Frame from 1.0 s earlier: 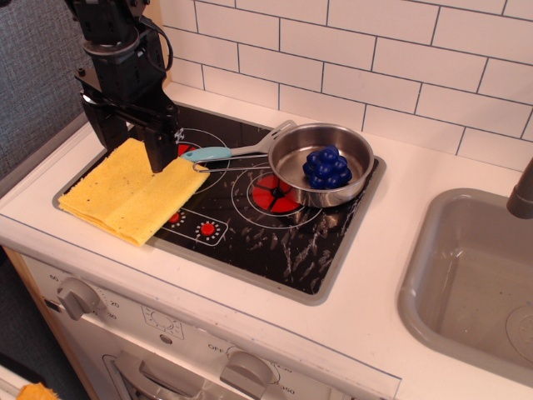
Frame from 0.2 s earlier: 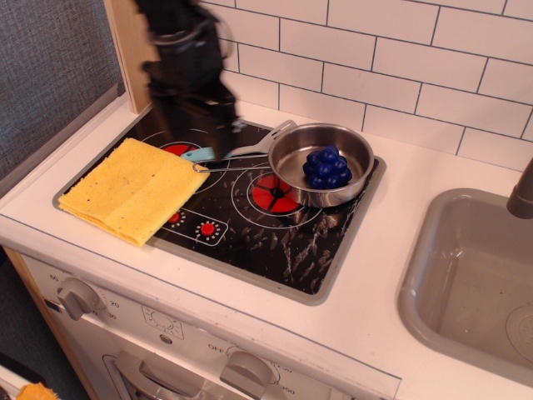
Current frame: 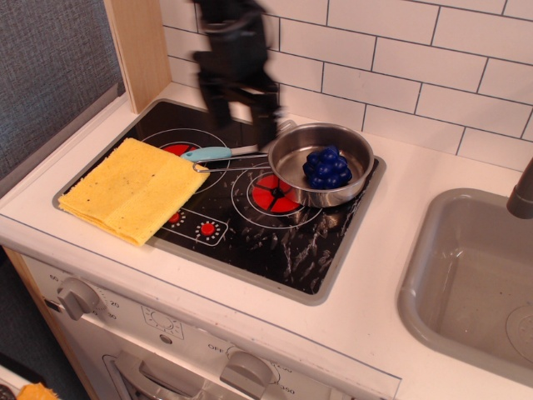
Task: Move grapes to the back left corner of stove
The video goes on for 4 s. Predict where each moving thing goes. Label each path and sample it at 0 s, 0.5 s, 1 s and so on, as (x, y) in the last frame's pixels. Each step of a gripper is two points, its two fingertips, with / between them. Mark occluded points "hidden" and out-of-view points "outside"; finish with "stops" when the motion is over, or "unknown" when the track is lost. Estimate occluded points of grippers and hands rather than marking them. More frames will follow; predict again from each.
blue toy grapes: (327, 168) (327, 168) (327, 170) (318, 158) (301, 102) (197, 85) (156, 108) (157, 118) (157, 118)
black robot gripper: (221, 126)/(266, 148) (307, 143)/(345, 167) (307, 160)/(344, 185) (303, 153)/(332, 173) (286, 95)/(316, 113) (178, 81)/(211, 93) (137, 103)/(170, 115) (137, 110)/(171, 123) (128, 91)/(170, 106)

